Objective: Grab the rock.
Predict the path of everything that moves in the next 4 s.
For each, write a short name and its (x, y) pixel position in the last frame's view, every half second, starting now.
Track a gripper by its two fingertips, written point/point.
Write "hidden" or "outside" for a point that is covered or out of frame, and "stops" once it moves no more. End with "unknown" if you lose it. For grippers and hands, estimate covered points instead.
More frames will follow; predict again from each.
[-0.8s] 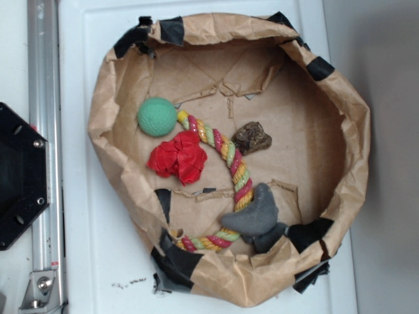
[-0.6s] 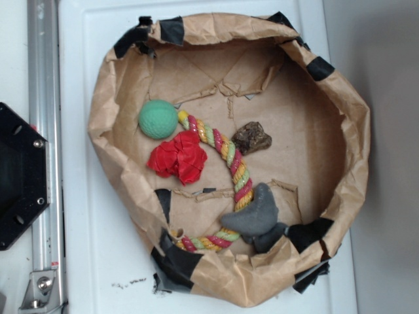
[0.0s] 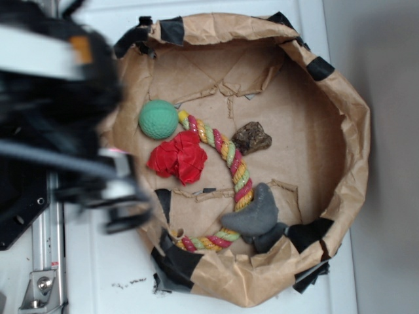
multicolored twisted rope: (221, 184) (220, 184) (217, 184) (212, 185) (214, 184) stops
gray plush toy: (259, 219) (259, 219) (258, 221) (256, 222) (255, 221) (255, 220) (255, 220) (255, 223) (253, 228)
robot's right gripper: (118, 85)/(137, 176) (253, 97)/(282, 159) (245, 109)/(271, 162) (234, 116)/(248, 146) (250, 142)/(255, 166) (270, 121)/(278, 148) (232, 92)/(260, 140) (224, 120)/(257, 168) (242, 126)/(270, 169)

